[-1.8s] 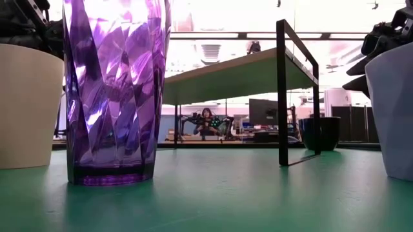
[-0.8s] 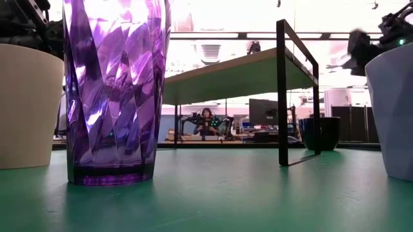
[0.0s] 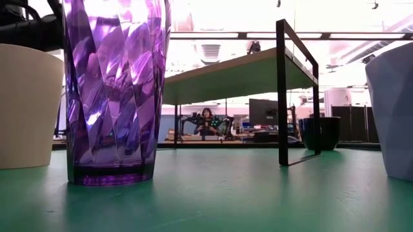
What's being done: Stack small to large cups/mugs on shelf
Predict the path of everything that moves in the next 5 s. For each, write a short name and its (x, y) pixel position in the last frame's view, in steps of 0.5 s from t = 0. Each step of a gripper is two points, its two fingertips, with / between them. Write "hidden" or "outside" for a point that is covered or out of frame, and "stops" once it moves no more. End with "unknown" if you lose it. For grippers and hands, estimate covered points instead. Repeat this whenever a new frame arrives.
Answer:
black glossy mug: (320, 133) (320, 133) (320, 133) (320, 133) (320, 133) (319, 133) (319, 133) (320, 133) (319, 123) (310, 76) (296, 34)
left gripper: (106, 68)/(108, 82) (106, 73)/(108, 86) (106, 77)/(108, 89) stops
right gripper: outside outside (322, 61)/(334, 60) (331, 86)/(345, 86) (340, 112)/(356, 111) (335, 111)/(348, 111) (333, 118)/(346, 118) (335, 125)/(345, 125) (334, 120)/(341, 121) (324, 74)/(331, 76) (310, 32)/(317, 35)

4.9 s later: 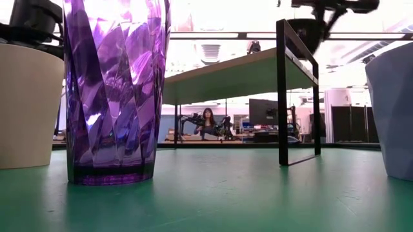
black glossy mug: (303, 38) (269, 16) (252, 13) (258, 23) (265, 28) (268, 31) stops
right gripper: (316, 37)/(323, 41) (286, 11)/(294, 13) (274, 6)/(282, 10) (284, 20)/(292, 24) (290, 28)/(302, 31) (290, 29)/(308, 32) outside outside (274, 23)/(279, 22) (253, 19)/(257, 17) (257, 26)/(262, 25)

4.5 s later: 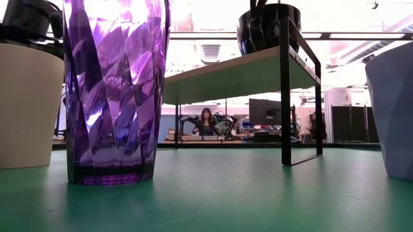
blue-grey faceted mug: (400, 110) (400, 110) (400, 110) (400, 110) (400, 110) (400, 110) (400, 110) (400, 110) (400, 110) (399, 101) (395, 79)
right gripper: (253, 19)/(257, 17) (257, 26)/(262, 25) (260, 33)/(266, 32) (263, 37)/(268, 36) outside outside outside outside (397, 36)/(412, 36) (395, 54)/(411, 54) (392, 36)/(409, 36)

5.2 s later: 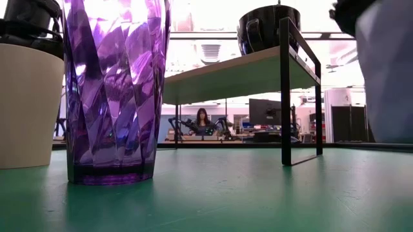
blue-grey faceted mug: (394, 71) (346, 9) (231, 2) (195, 11) (203, 37) (209, 46) (214, 50) (213, 52) (211, 54) stops
left gripper: (106, 77)/(108, 89) (106, 77)/(108, 89) (106, 77)/(108, 89) (106, 77)/(108, 89) (106, 76)/(108, 88) (122, 65)/(123, 76) (141, 51)/(140, 61) (148, 49)/(147, 58) (152, 51)/(151, 59) (159, 52)/(157, 59) (179, 52)/(176, 59)
right gripper: (390, 29)/(408, 29) outside outside (205, 14)/(210, 19) (213, 40)/(218, 44) (219, 48)/(224, 52) (222, 51)/(228, 54) (222, 51)/(230, 55) (219, 51)/(230, 54) (219, 45)/(230, 49) (228, 55)/(236, 55)

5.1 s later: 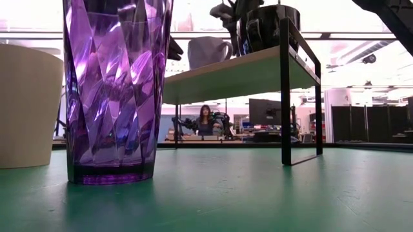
blue-grey faceted mug: (209, 55) (210, 55) (209, 54) (209, 54) (209, 54) (208, 53) (212, 50) (214, 49) (215, 49) stops
left gripper: (183, 52)/(181, 59) (188, 56)/(185, 63) (190, 54)/(187, 61) (185, 61)/(182, 67) (188, 54)/(185, 61) (189, 52)/(187, 59) (194, 62)/(192, 68) (194, 60)/(191, 66) (192, 54)/(189, 61) (192, 48)/(190, 55) (197, 46)/(195, 53)
right gripper: (230, 58)/(237, 57) (226, 58)/(232, 57) (231, 52)/(236, 53) (243, 50)/(248, 52) (229, 58)/(234, 57) (223, 57)/(228, 56) (228, 57)/(233, 56) (231, 53)/(237, 53) (234, 49)/(240, 50) stops

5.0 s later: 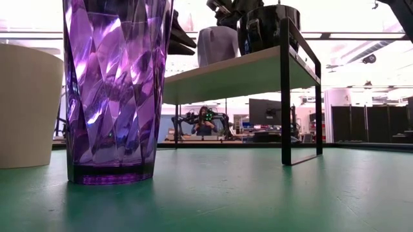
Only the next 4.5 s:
left gripper: (197, 46)/(195, 53) (200, 55)/(197, 63) (195, 56)/(193, 63) (191, 56)/(189, 64) (168, 55)/(165, 61) (117, 53)/(110, 58) (70, 58)/(59, 60) (34, 68)/(19, 64) (39, 81)/(23, 77) (55, 81)/(42, 79)
right gripper: (235, 49)/(241, 50) (237, 50)/(243, 52) (239, 51)/(244, 52) (240, 51)/(246, 53) (244, 49)/(250, 51) (249, 46)/(255, 47) (251, 45)/(257, 46) (254, 44)/(260, 45) stops

